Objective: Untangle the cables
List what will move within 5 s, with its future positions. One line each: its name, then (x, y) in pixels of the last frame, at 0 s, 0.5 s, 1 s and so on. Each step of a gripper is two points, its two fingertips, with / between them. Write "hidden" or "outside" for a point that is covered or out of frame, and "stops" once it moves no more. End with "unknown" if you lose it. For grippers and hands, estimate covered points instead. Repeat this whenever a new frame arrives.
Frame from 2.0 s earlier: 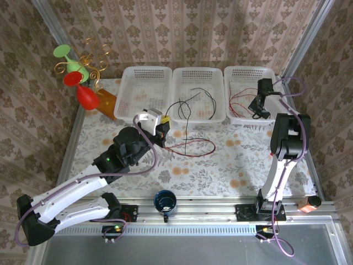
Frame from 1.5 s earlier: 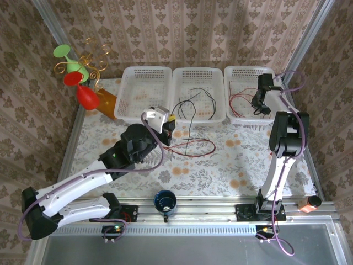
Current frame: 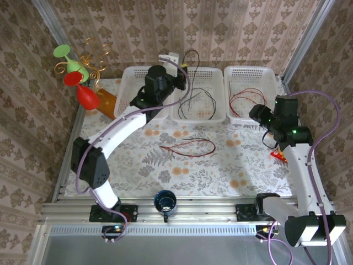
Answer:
black cable: (191, 75) (202, 94) (202, 99) (200, 101) stops
black cable: (195, 147) (195, 147) (195, 147) (195, 147) (195, 147) (195, 147) (195, 147) (195, 150) (196, 156) (197, 160) (197, 163)
red cable: (190, 148) (190, 148) (190, 148) (190, 148) (190, 148) (190, 148) (190, 148) (191, 151) (192, 158) (193, 163) (194, 165)
robot's left gripper: (185, 66)/(185, 66) (196, 101)/(196, 101) (190, 98)/(190, 98) (187, 108)/(192, 108) (183, 92)/(196, 94) (168, 100)/(182, 102) (156, 120)/(170, 121) (153, 121)/(167, 122) (153, 121)/(167, 122) (153, 121)/(167, 122) (149, 123)/(162, 124)
robot's right gripper: (255, 111)/(266, 119) (255, 112)/(266, 120) (255, 113)/(267, 121) (255, 114)/(266, 122) (249, 116)/(261, 124) (226, 147)/(235, 150) (215, 151)/(221, 152) (213, 149)/(218, 149) (214, 149)/(216, 149) (216, 156)/(217, 156) (214, 151)/(222, 152)

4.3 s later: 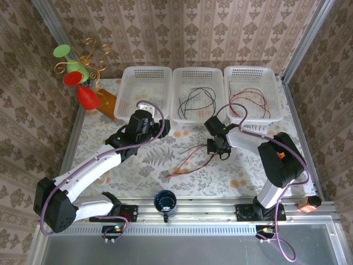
black cable: (196, 159) (197, 162) (197, 163) (197, 163) (197, 163) (198, 163) (199, 163) (188, 156) (198, 144) (196, 125) (190, 130)
red cable: (193, 162) (194, 165) (194, 165) (194, 165) (195, 165) (195, 166) (196, 166) (188, 163) (198, 148) (200, 131) (196, 130)
robot's left gripper: (153, 121)/(167, 122) (153, 122)/(167, 123) (146, 129)/(160, 131) (147, 138)/(160, 140) (145, 140)/(158, 142) (145, 140)/(158, 142) (146, 142)/(159, 144) (151, 123)/(163, 126) (155, 122)/(167, 128) (161, 121)/(175, 135) (168, 115)/(178, 132)
robot's right gripper: (215, 151)/(215, 151) (216, 155)/(222, 155) (204, 153)/(210, 157) (193, 157)/(196, 162) (188, 157)/(191, 161) (190, 161)/(192, 164) (191, 162)/(192, 163) (191, 147)/(192, 147) (202, 129)/(203, 130) (198, 119)/(198, 119) (195, 121)/(195, 121)

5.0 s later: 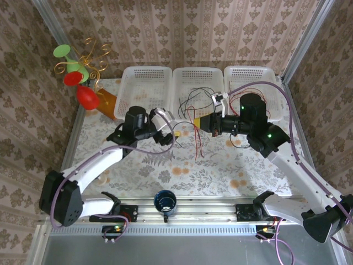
black cable: (190, 130) (185, 123) (173, 110) (145, 111) (156, 124) (166, 125) (172, 128) (177, 133) (178, 135) (180, 137) (183, 134)
red cable: (196, 130) (200, 125) (221, 115) (254, 113) (267, 105) (277, 95) (260, 82) (249, 99) (245, 102) stops
robot's left gripper: (168, 115)/(178, 132) (177, 117)/(177, 117) (157, 108)/(157, 109) (122, 113)/(122, 113) (132, 122)/(132, 122) (154, 125)/(154, 125) (159, 126)/(159, 126) (160, 128)/(160, 129) (161, 130)/(161, 130) (164, 131)/(164, 132) (168, 129)/(168, 129)
robot's right gripper: (195, 121)/(195, 121) (207, 122)/(207, 122) (251, 121)/(251, 121) (283, 122)/(284, 122) (286, 114)/(286, 114) (290, 77)/(291, 77) (276, 66)/(276, 67) (255, 91)/(255, 91) (246, 107)/(247, 107) (249, 98)/(249, 98) (247, 101)/(255, 102)

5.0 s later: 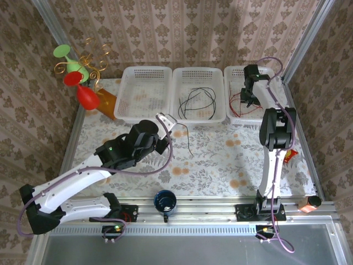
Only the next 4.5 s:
black cable: (183, 134) (191, 108) (192, 86) (194, 91) (195, 97) (196, 102) stops
robot's left gripper: (168, 128)/(168, 129) (171, 103)/(171, 103) (178, 78)/(178, 78) (189, 87)/(189, 88) (185, 98)/(195, 102) (179, 80)/(196, 87) (148, 104)/(167, 109) (109, 125)/(130, 126) (109, 129)/(128, 130) (106, 123)/(126, 124)
robot's right gripper: (247, 101)/(255, 102) (250, 100)/(262, 104) (252, 114)/(266, 118) (252, 116)/(266, 121) (251, 118)/(264, 122) (247, 120)/(266, 126) (240, 125)/(260, 130) (242, 127)/(262, 130) (239, 125)/(258, 126) (238, 121)/(257, 122)

